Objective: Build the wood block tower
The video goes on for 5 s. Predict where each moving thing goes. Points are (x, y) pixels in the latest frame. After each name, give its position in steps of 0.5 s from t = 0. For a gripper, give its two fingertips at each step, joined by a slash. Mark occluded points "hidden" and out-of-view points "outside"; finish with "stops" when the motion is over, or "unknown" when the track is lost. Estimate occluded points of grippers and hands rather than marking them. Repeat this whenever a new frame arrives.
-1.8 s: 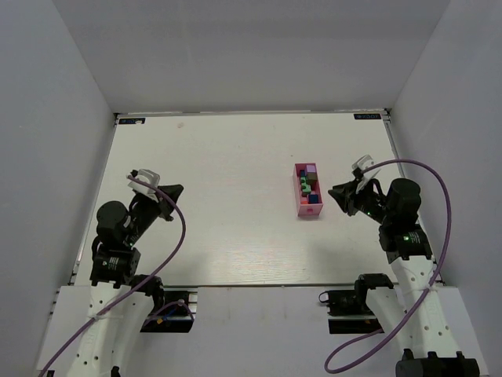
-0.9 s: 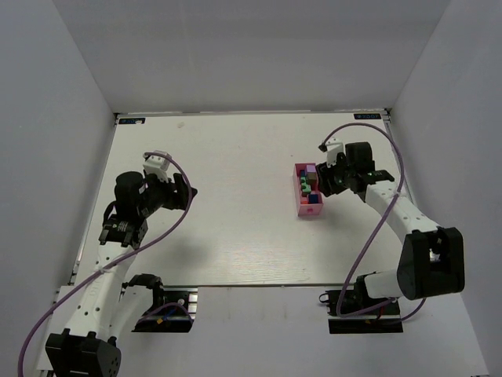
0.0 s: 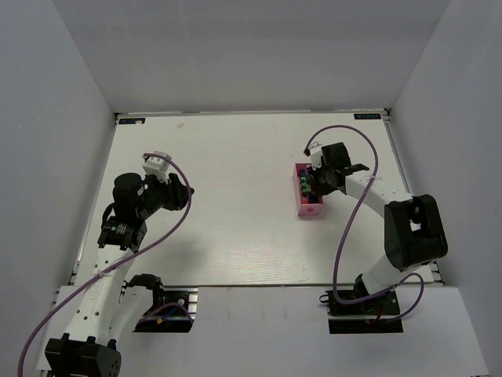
pink box: (307, 189) (312, 183) (316, 176) (320, 170) (316, 166) (313, 170) (313, 175) (309, 179) (306, 182) stops
long blue block: (313, 199) hidden hidden hidden hidden hidden (285, 196) (285, 196) (285, 196) hidden hidden
purple cube: (311, 169) hidden hidden hidden (296, 163) hidden hidden hidden (293, 170) (294, 172) (290, 179)
robot's right gripper: (316, 191)/(322, 187) (318, 186)/(318, 186) (321, 171)/(321, 171) (325, 167)/(325, 167) (319, 163)/(319, 163) (312, 168)/(312, 168) (314, 176)/(315, 169) (311, 177)/(319, 163) (303, 192)/(313, 176) (302, 194)/(309, 182) (300, 197)/(305, 186)

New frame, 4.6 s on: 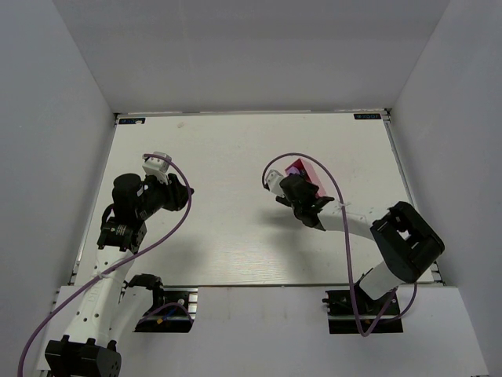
pink box: (305, 181) (307, 186) (317, 183) stops
purple cube: (293, 172) (290, 181) (296, 184) (296, 185) hidden (296, 185) stops
robot's right gripper: (301, 195)/(308, 184) (302, 199)/(306, 188) (306, 194)/(308, 184) (300, 203)/(303, 191) (298, 192)/(310, 170) (308, 190)/(321, 170) (317, 187)/(329, 168) (318, 186)/(327, 171) (318, 187)/(326, 172) (316, 190)/(325, 173) (315, 191)/(323, 176)

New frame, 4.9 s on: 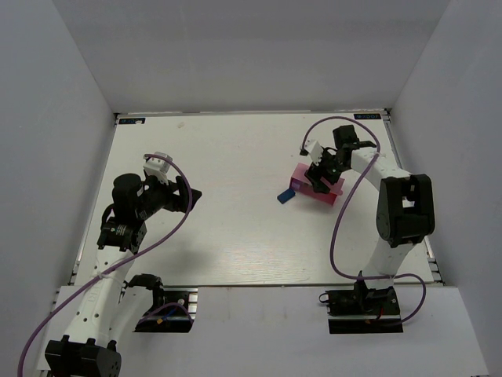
pink box: (316, 185) (315, 185) (313, 182) (312, 175) (312, 166) (310, 164) (318, 152) (324, 156) (327, 170) (325, 171) (325, 174)
long blue block: (285, 196) (285, 196) (285, 197) (285, 199) (283, 200) (278, 201) stops
purple cube: (296, 187) (295, 187) (291, 186) (284, 188) (280, 189) stops
flat purple block: hidden hidden hidden (299, 197) (298, 198) (292, 204) stops
robot's right gripper: (315, 191)/(323, 175) (315, 192)/(322, 177) (311, 187)/(320, 171) (307, 184)/(319, 168) (306, 175)/(318, 159) (306, 179)/(314, 163) (311, 157)/(327, 142) (328, 160)/(344, 154) (326, 170)/(337, 171) (326, 171)/(335, 174) (325, 172)/(332, 175)

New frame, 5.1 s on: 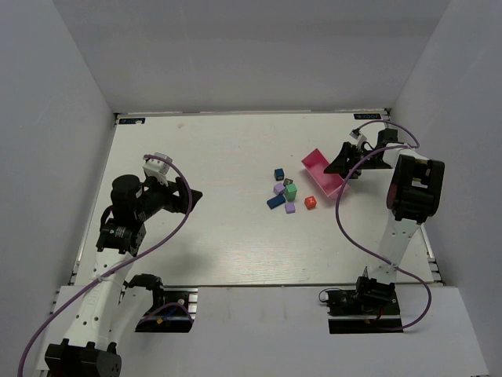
robot's left gripper: (181, 185)/(201, 192) (181, 185)/(201, 192) (181, 185)/(201, 192) (182, 185)/(201, 192) (188, 189)/(201, 193) (221, 185)/(226, 187) (253, 193)/(266, 202) (268, 187)/(280, 196) (271, 184)/(282, 193) (272, 182)/(283, 191) (275, 187)/(281, 192)
robot's right gripper: (325, 172)/(332, 176) (325, 171)/(333, 175) (325, 173)/(334, 177) (328, 171)/(340, 173) (345, 157)/(362, 152) (342, 171)/(342, 171) (330, 183)/(339, 175) stops

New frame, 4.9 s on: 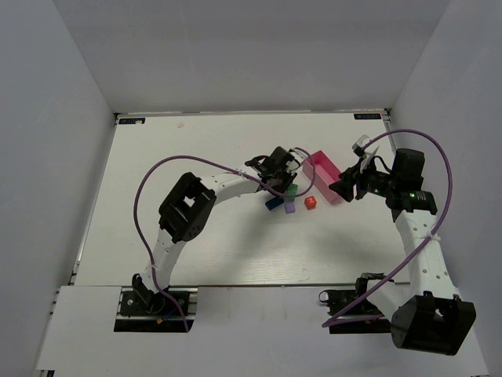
robot's left gripper: (275, 187)/(281, 192) (271, 189)/(278, 194) (253, 185)/(261, 188) (238, 189)/(246, 190) (237, 189)/(245, 190) (236, 190)/(245, 190) (236, 190)/(245, 190) (232, 193)/(248, 193) (231, 184)/(249, 185) (232, 188)/(250, 189) (234, 192)/(251, 193)

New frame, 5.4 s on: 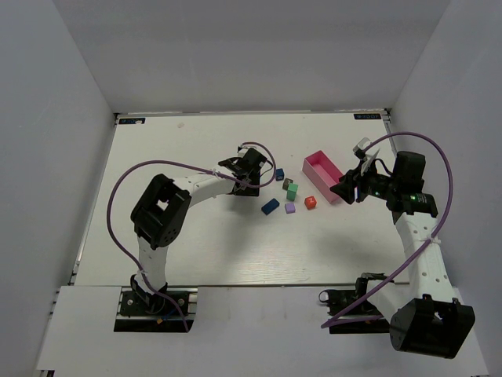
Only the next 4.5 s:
robot's left gripper: (235, 191)/(251, 193) (236, 192)/(250, 193) (236, 193)/(250, 194) (230, 189)/(248, 191) (208, 191)/(228, 198) (190, 193)/(214, 201) (180, 192)/(205, 200) stops
robot's right gripper: (331, 187)/(339, 179) (331, 187)/(339, 179) (331, 187)/(339, 179) (328, 194)/(336, 182) (311, 212)/(311, 196) (288, 204)/(286, 190) (272, 202)/(269, 194) (269, 197)/(265, 187) (275, 178)/(272, 163) (278, 173)/(275, 159)

